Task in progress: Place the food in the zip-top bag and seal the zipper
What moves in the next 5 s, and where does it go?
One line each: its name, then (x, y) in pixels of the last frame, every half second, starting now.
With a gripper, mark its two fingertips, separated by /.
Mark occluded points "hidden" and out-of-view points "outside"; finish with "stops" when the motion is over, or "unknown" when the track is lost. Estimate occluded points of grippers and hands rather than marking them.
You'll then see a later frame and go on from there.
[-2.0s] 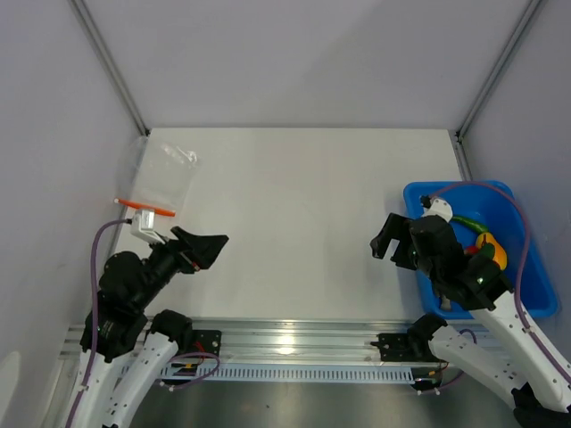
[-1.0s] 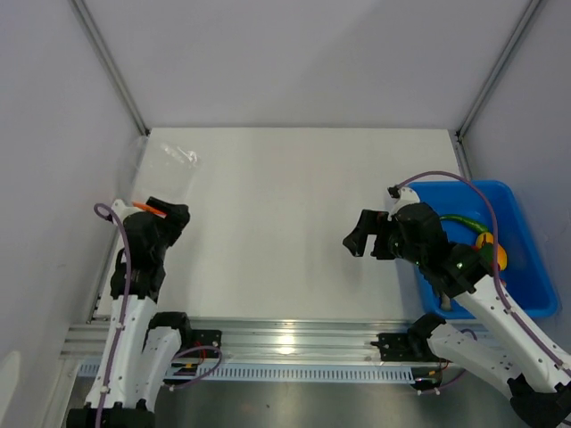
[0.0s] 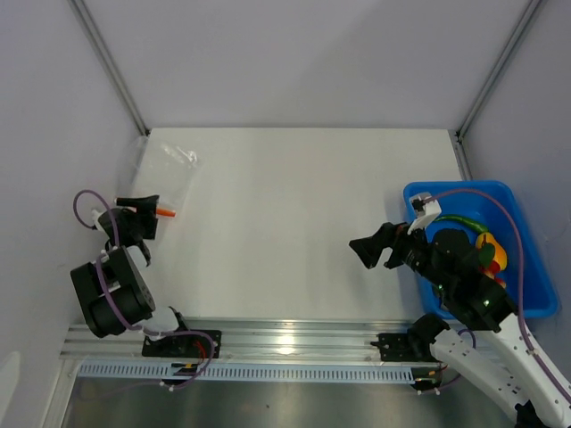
clear zip-top bag with orange zipper: (156, 177) (156, 177) (157, 177) (157, 177) (159, 175) (163, 170) (192, 185) (228, 213) (261, 229) (273, 234) (277, 241)
robot's left gripper: (155, 218)/(156, 197) (154, 204)/(154, 188) (156, 213)/(157, 196) (157, 217)/(157, 200) (151, 204)/(151, 189) (153, 192)/(153, 192) (189, 178)/(189, 178) (227, 217)/(227, 217) (258, 240)/(258, 240) (274, 249)/(274, 249) (280, 255)/(280, 255)
robot's right gripper: (351, 241)/(376, 234) (350, 241)/(377, 235) (348, 239)/(374, 233) (349, 240)/(375, 233) (348, 240)/(374, 234) (346, 237)/(371, 232) (317, 237)/(346, 232) (277, 255)/(306, 242) (272, 246)/(297, 237) (282, 219)/(305, 220) (284, 223)/(306, 226)

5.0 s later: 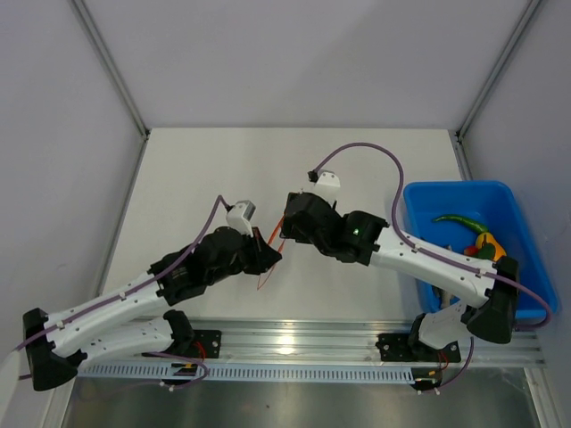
clear zip-top bag with orange zipper: (277, 241) (278, 250) (283, 270) (282, 271) (280, 271) (279, 261) (282, 260) (294, 252) (302, 252) (306, 254) (309, 254)
robot's left gripper: (280, 255)/(280, 255) (280, 259)/(280, 259) (254, 251)/(272, 255) (263, 257)/(280, 262) (271, 258)/(286, 263) (278, 245)/(278, 245) (274, 235)/(274, 235) (293, 238)/(293, 238) (307, 237)/(307, 237) (313, 241)/(313, 241) (318, 245)/(318, 245)
robot's right gripper: (284, 223)/(306, 225) (296, 233)/(296, 233) (295, 243)/(295, 243) (291, 245)/(291, 245) (290, 246)/(290, 246) (300, 245)/(300, 245) (320, 249)/(321, 249) (332, 244)/(364, 247) (427, 223)/(459, 245) (465, 228)/(494, 251) (475, 228)/(501, 249)

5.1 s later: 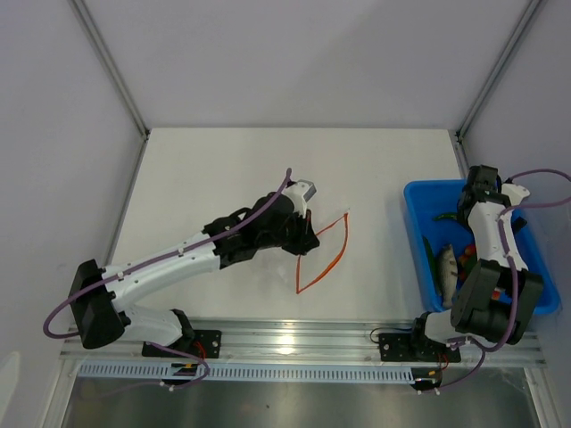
clear zip-top bag with orange zipper: (310, 254) (311, 254) (312, 254) (316, 252) (322, 247) (320, 251) (321, 249) (315, 247) (295, 243) (291, 243) (300, 242)
bunch of red lychees with leaves: (482, 266) (482, 266) (478, 266) (463, 247) (433, 195) (365, 196) (348, 204) (346, 221) (339, 233) (328, 241) (337, 249)
robot's left gripper: (318, 242)/(318, 242) (321, 240)/(321, 240) (322, 241)/(322, 241) (325, 238)/(325, 238) (328, 233)/(328, 233) (332, 237)/(332, 237) (334, 231)/(334, 231) (329, 226)/(329, 226) (323, 220)/(323, 220) stops
robot's right gripper: (474, 230)/(499, 250) (473, 239)/(493, 254) (482, 248)/(488, 252) (475, 236)/(477, 237) (452, 183)/(455, 184) (379, 178)/(382, 178) (365, 185)/(367, 185) (366, 201)/(368, 201) (351, 218)/(354, 218) (332, 229)/(335, 228) (348, 232)/(351, 231)

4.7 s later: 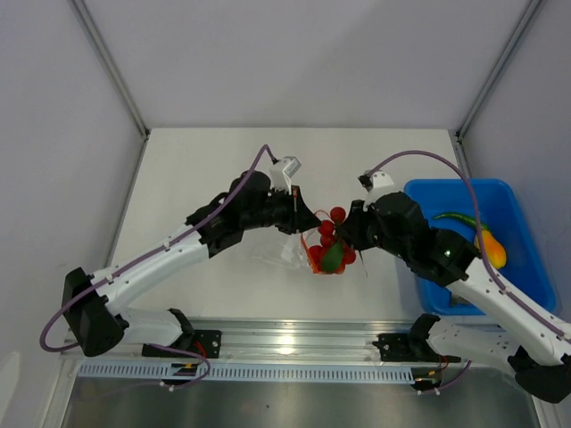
clear zip-top bag with orange zipper: (296, 243) (304, 240) (311, 233) (323, 239) (332, 238) (336, 242) (334, 246) (329, 247) (328, 250) (326, 254) (326, 255)
bunch of red lychees with leaves: (333, 243) (337, 252) (329, 253) (335, 238) (328, 244) (324, 254) (321, 258) (319, 260) (319, 262) (317, 265) (317, 267)
robot's left gripper: (320, 221)/(320, 221) (321, 215)/(321, 215) (328, 227)/(328, 227) (322, 234)/(322, 234) (334, 228)/(334, 228) (337, 222)/(337, 222) (330, 230)/(330, 230) (324, 234)/(324, 234) (329, 235)/(329, 235) (322, 241)/(322, 241) (320, 244)/(320, 244)
robot's right gripper: (338, 229)/(341, 228) (343, 241)/(345, 240) (330, 238)/(332, 237) (347, 214)/(349, 214) (339, 221)/(341, 222) (335, 215)/(365, 219) (405, 174)/(433, 188) (443, 227)/(466, 250) (436, 237)/(461, 259) (438, 229)/(465, 247) (427, 242)/(454, 257)

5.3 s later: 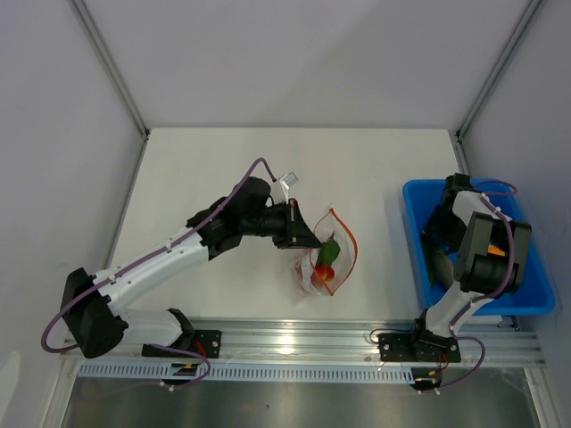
clear zip-top bag with orange zipper: (326, 256) (327, 257) (329, 259) (329, 259) (329, 260) (329, 261) (332, 260) (338, 259) (348, 256) (351, 254) (343, 260)
bunch of red lychees with leaves: (317, 267) (317, 270) (318, 271) (318, 271) (318, 273) (319, 274) (321, 273) (325, 272) (335, 269) (338, 269) (329, 272)
grey toy fish: (444, 269) (445, 268) (448, 250) (441, 252) (439, 251) (436, 249) (425, 195) (399, 171) (362, 207) (363, 233) (360, 255)
small dark green cucumber: (427, 259) (425, 261) (425, 260) (425, 261) (426, 262) (426, 262) (423, 253) (422, 246) stops
robot's left gripper: (320, 244)/(320, 244) (322, 245)/(322, 245) (327, 244)/(327, 244) (328, 247)/(328, 247) (327, 246)/(327, 246) (326, 247)/(326, 247) (333, 242)/(333, 242) (340, 240)/(340, 240) (346, 230)/(346, 230) (351, 225)/(351, 225) (353, 225)/(353, 225)
robot's right gripper: (429, 245)/(446, 254) (445, 242)/(445, 243) (451, 206)/(472, 217) (430, 235)/(459, 248) (425, 237)/(450, 249) (436, 241)/(441, 243) (457, 195)/(462, 198) (388, 153)/(394, 157) (354, 211)/(360, 214) (360, 229)/(366, 231) (354, 257)/(360, 260)

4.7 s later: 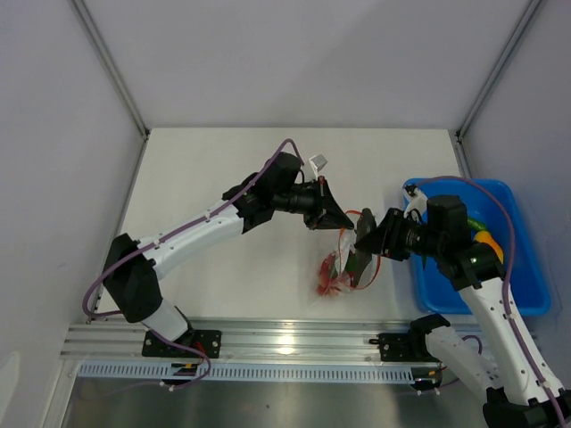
clear zip-top bag with orange zipper: (348, 256) (344, 260) (347, 256) (344, 255) (344, 255) (337, 260) (331, 264) (336, 260) (333, 259) (328, 258) (326, 258)
bunch of red lychees with leaves: (335, 272) (331, 271) (336, 268) (333, 269) (332, 269) (321, 273) (311, 278) (319, 276) (319, 274) (314, 273) (312, 272)
grey toy fish: (361, 245) (359, 254) (359, 247) (356, 243) (357, 243) (346, 253) (335, 263) (341, 260) (341, 259) (338, 259) (336, 259)
robot's left gripper: (353, 225)/(353, 225) (353, 227)/(353, 227) (353, 230)/(353, 230) (351, 227)/(351, 227) (351, 227)/(351, 227) (331, 235)/(331, 235) (321, 242)/(321, 242) (324, 238)/(324, 238) (313, 240)/(313, 240) (306, 237)/(306, 237) (304, 237)/(304, 237)
robot's right gripper: (357, 245)/(363, 247) (352, 259)/(358, 261) (352, 239)/(378, 247) (374, 271)/(383, 273) (365, 271)/(372, 273) (370, 231)/(370, 231) (369, 250)/(369, 250) (378, 215)/(392, 219) (421, 224)/(437, 233) (422, 244)/(442, 254) (411, 246)/(426, 253)

